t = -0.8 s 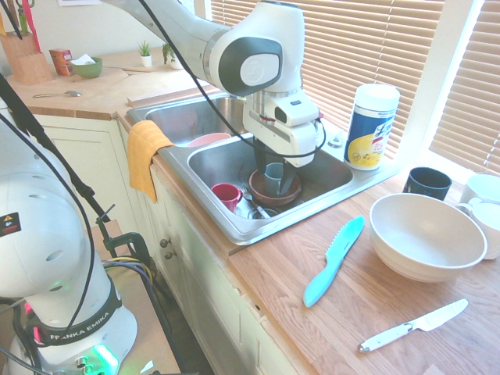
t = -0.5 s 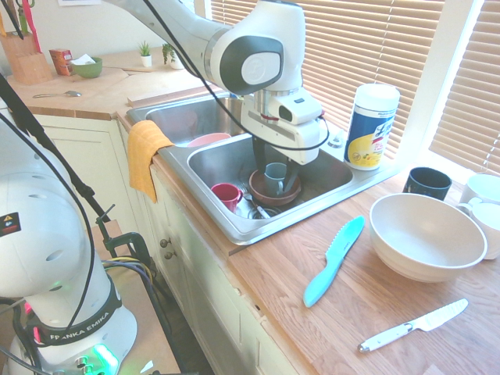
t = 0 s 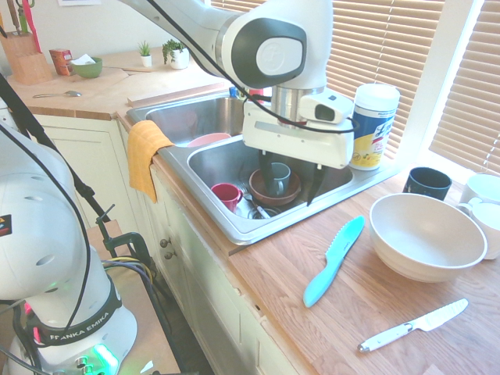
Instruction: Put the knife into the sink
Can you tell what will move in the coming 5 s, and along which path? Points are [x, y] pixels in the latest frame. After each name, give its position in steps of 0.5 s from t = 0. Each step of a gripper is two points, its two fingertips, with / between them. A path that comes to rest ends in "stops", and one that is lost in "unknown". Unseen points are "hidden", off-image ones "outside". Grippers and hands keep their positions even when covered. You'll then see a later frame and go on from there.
turquoise plastic knife: [334, 261] [334, 261] [334, 261] [334, 261] [334, 261] [335, 261] [335, 262] [329, 240] [322, 188] [306, 140] [289, 138]
gripper: [309, 202]/[272, 190] [338, 258]/[295, 242] [349, 280]/[308, 263] [355, 281]/[314, 261] [356, 278]/[319, 261] [348, 274]/[325, 264] [342, 271]/[333, 267] [332, 266]/[325, 262] [328, 196]/[322, 193] [304, 131]/[299, 129] [271, 135]/[268, 132]

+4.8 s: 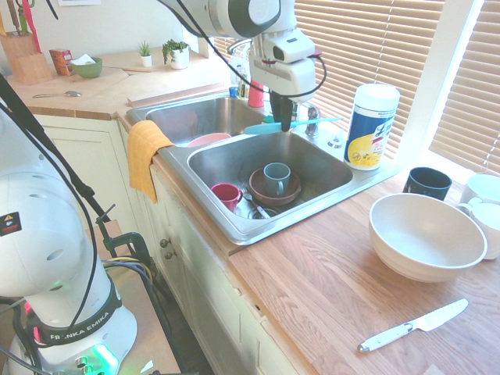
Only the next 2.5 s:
turquoise plastic knife: [290, 125] [288, 157] [286, 189] [285, 210] hidden hidden
gripper: [283, 124]/[280, 122] [266, 160]/[264, 157] [274, 197]/[272, 195] [277, 215]/[274, 212] [274, 214]/[272, 211] [272, 218]/[267, 212]

